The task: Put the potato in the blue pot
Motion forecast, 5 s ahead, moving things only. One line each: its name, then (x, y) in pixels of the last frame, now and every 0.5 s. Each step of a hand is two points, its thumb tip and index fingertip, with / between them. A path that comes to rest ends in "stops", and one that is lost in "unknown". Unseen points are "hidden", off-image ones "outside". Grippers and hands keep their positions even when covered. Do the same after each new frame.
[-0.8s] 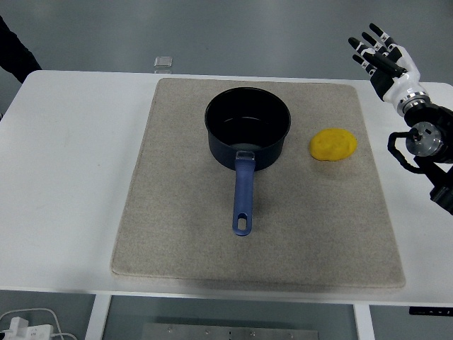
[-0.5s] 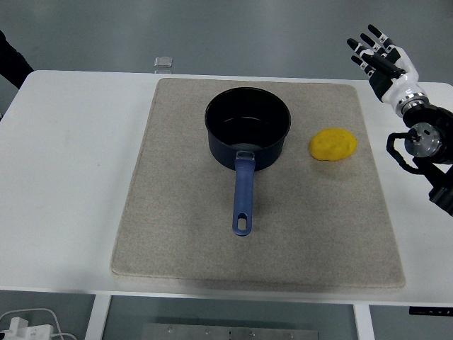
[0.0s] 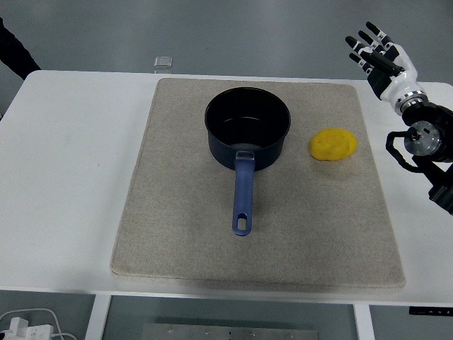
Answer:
yellow potato: (333, 144) (333, 144) (333, 144) (333, 144) (333, 144) (333, 144) (333, 144) (330, 144) (329, 142) (333, 135) (330, 105)
five-fingered robot hand: (347, 38)/(367, 23) (327, 70)/(340, 39) (330, 120)/(333, 79) (330, 144)/(329, 99) (329, 153)/(328, 108) (333, 156)/(333, 113) (335, 159)/(334, 118) (329, 157)/(327, 122) (327, 153)/(324, 123) (329, 145)/(327, 116) (327, 116)/(325, 86)

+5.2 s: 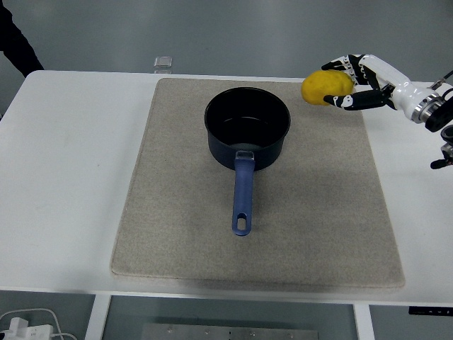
yellow potato: (327, 88) (278, 94) (247, 101) (236, 111) (234, 114) (235, 114) (237, 136) (261, 129) stops
five-fingered robot hand: (324, 98)/(322, 67) (277, 105)/(271, 73) (246, 112)/(239, 82) (235, 123)/(228, 92) (233, 125)/(226, 94) (234, 123)/(228, 92) (239, 121)/(235, 81) (254, 94)/(258, 45) (297, 49)/(318, 12) (326, 31)/(350, 16) (333, 37)/(356, 23)

